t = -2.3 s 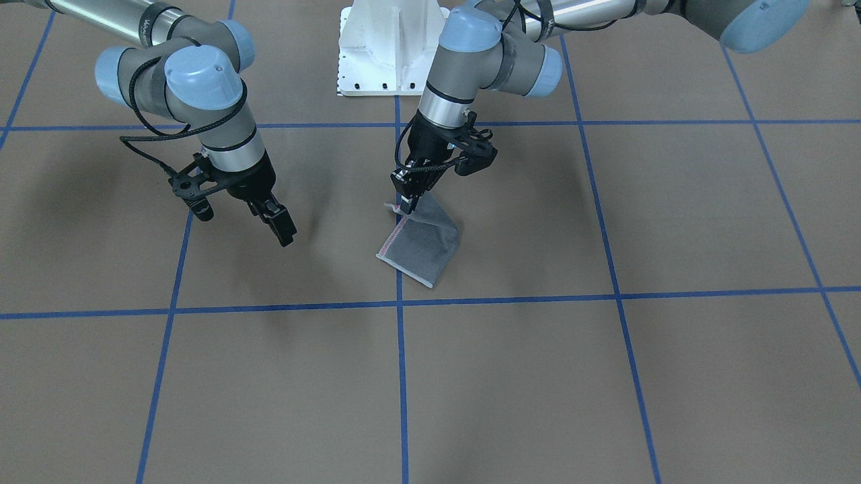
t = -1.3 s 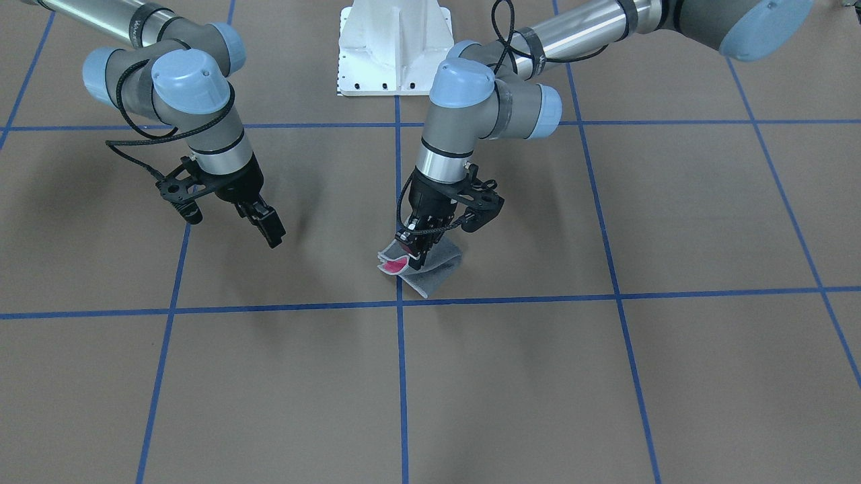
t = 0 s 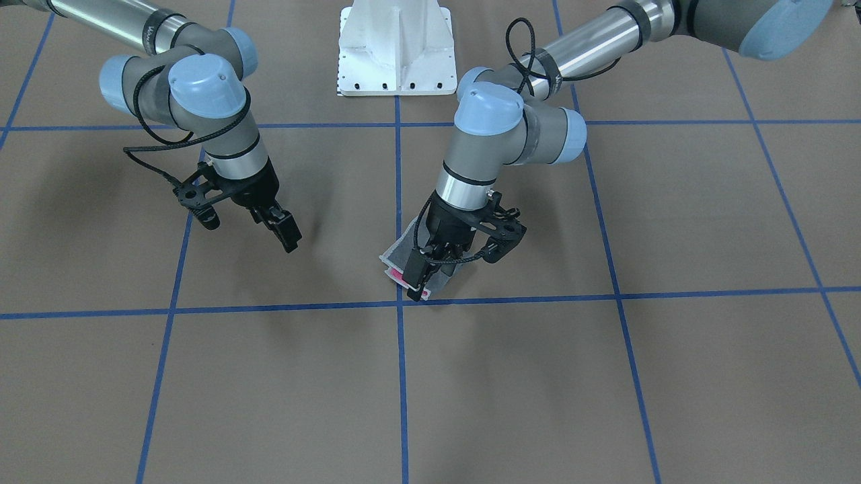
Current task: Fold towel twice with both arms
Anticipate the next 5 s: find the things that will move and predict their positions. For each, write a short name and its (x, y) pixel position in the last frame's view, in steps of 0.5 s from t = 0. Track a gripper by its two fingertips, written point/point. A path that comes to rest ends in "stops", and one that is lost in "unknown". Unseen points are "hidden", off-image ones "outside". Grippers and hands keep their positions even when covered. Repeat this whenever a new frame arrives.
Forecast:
robot's left gripper: (444, 276)/(414, 298) (472, 274)/(443, 299) (508, 268)/(480, 293) stops
robot's right gripper: (290, 248)/(262, 221) (339, 275)/(310, 252) (392, 269)/(358, 251) (405, 279)/(370, 268) (411, 277)/(380, 271) (408, 276)/(381, 270) (404, 277)/(383, 272) (397, 276)/(390, 275) (398, 272)/(398, 272) (394, 264)/(394, 263) (387, 263)/(387, 263)

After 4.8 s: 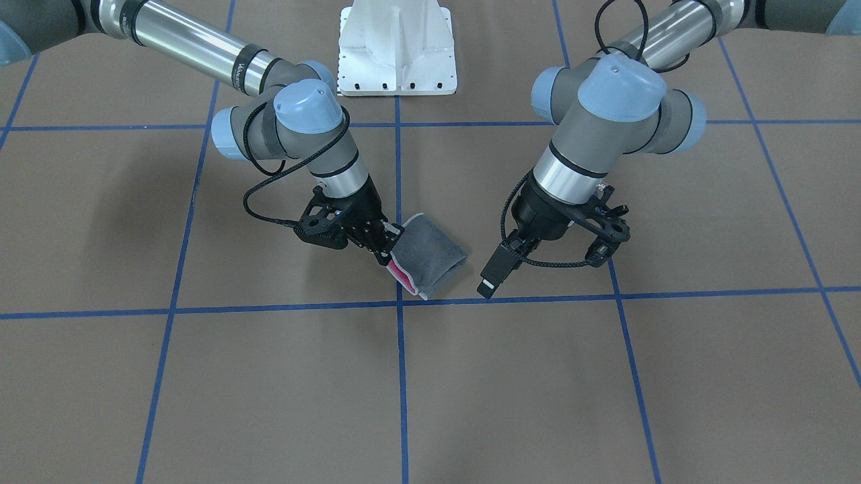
robot's left gripper: (511, 269)/(484, 295) (511, 268)/(485, 294) (511, 267)/(485, 294) (481, 256)/(452, 280) (444, 259)/(413, 278) (438, 271)/(407, 289) (447, 272)/(417, 291) (464, 271)/(436, 291) (467, 265)/(439, 284) (465, 266)/(436, 285) (445, 283)/(414, 305)
robot's right gripper: (387, 263)/(387, 263) (388, 264)/(386, 264) (396, 271)/(373, 265) (350, 285)/(324, 276) (285, 301)/(260, 286) (269, 306)/(245, 290) (265, 307)/(241, 291) (263, 308)/(239, 292) (262, 309)/(237, 292) (260, 310)/(236, 293) (251, 311)/(227, 293)

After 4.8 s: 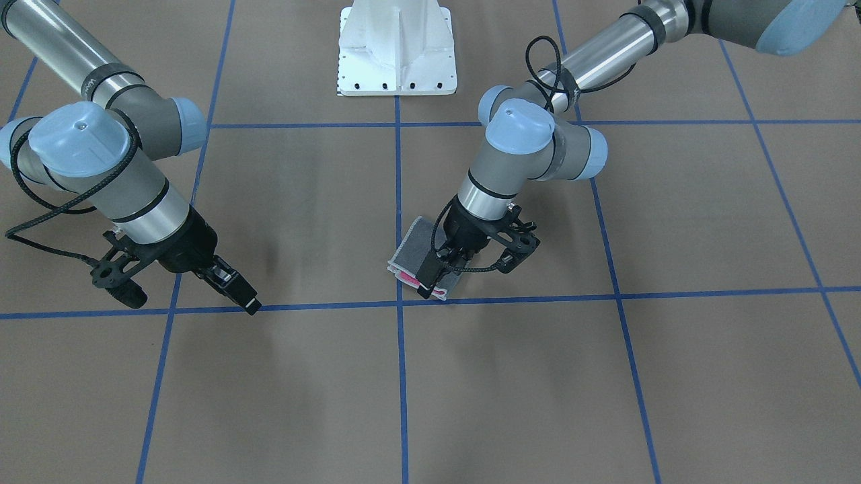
robot's left gripper: (453, 275)/(423, 295) (442, 292)/(411, 315) (441, 302)/(409, 325) (446, 309)/(414, 332) (493, 320)/(460, 347) (643, 298)/(600, 313) (810, 260)/(750, 258) outside/(815, 194) outside/(854, 160) outside outside
robot's right gripper: (256, 310)/(232, 293) (244, 313)/(221, 295) (236, 313)/(214, 295) (232, 316)/(209, 297) (186, 326)/(157, 301) (115, 309)/(71, 300) (23, 283)/outside outside outside outside outside

